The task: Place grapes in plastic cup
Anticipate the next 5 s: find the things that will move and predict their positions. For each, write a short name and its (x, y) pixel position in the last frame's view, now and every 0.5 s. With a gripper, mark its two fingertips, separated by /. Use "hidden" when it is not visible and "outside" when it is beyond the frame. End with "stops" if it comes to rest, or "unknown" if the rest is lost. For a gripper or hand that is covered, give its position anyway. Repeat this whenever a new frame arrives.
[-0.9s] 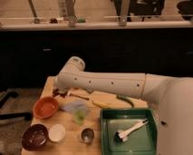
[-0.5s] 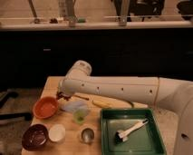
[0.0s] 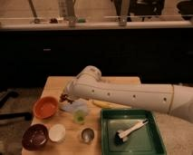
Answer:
bunch of red grapes: (66, 99) (65, 102) (66, 105) (68, 108) (70, 110) (71, 111) (73, 112) (74, 112) (74, 112) (75, 113) (76, 115)
robot's right gripper: (65, 95)/(64, 94) (64, 98)/(63, 97) (65, 101)/(64, 100) (69, 104)/(69, 103) (71, 107)/(70, 106) (73, 109)/(72, 107) (75, 109)/(74, 108) (76, 109)/(75, 108) (76, 113)/(74, 105) (79, 119)/(73, 98) (79, 119)/(73, 98)

